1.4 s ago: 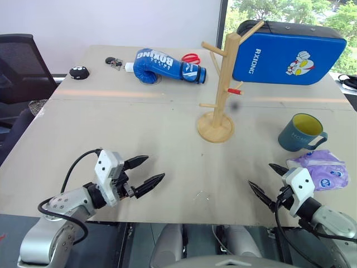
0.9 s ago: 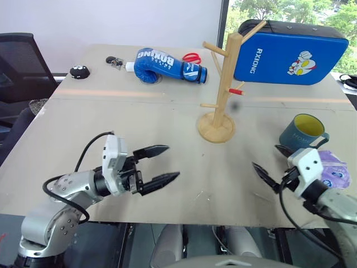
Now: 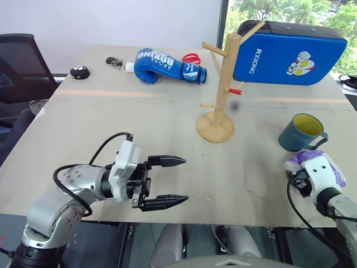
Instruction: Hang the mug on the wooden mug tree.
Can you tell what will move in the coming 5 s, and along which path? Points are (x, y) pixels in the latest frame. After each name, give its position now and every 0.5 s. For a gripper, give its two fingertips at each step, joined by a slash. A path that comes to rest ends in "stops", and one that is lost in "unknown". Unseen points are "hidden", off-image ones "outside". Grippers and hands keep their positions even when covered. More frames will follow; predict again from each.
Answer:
teal mug with yellow interior: (301, 132) (301, 132) (301, 132) (301, 132) (301, 132) (301, 132) (301, 130) (290, 124) (272, 114) (241, 112) (220, 108)
purple tissue pack: (317, 170) (326, 160) (337, 151) (348, 142) stops
left gripper: (186, 161)/(189, 197) (188, 159)/(191, 194) (190, 156)/(193, 191) (191, 152)/(196, 188) (192, 149)/(196, 183) (191, 147)/(197, 181) (189, 147)/(196, 181) (184, 142)/(193, 174) (174, 138)/(185, 167) (157, 139)/(170, 165) (151, 140)/(166, 166)
right gripper: (302, 159)/(289, 166) (313, 154)/(302, 161) (329, 145)/(312, 154) (346, 136)/(323, 147) (329, 138)/(310, 145) (324, 137)/(312, 142) (320, 133)/(315, 136) (308, 125)/(304, 128) (291, 111)/(287, 116) (259, 100)/(256, 104) (238, 94)/(236, 99)

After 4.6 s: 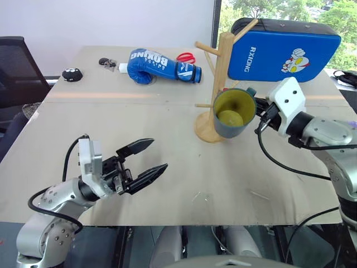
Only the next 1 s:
teal mug with yellow interior: (235, 112) (216, 107) (225, 110)
left gripper: (155, 140)/(168, 165) (150, 140)/(165, 166) (154, 130)/(170, 154)
right gripper: (253, 98)/(250, 103) (234, 93)/(232, 98) (253, 101)/(242, 116)

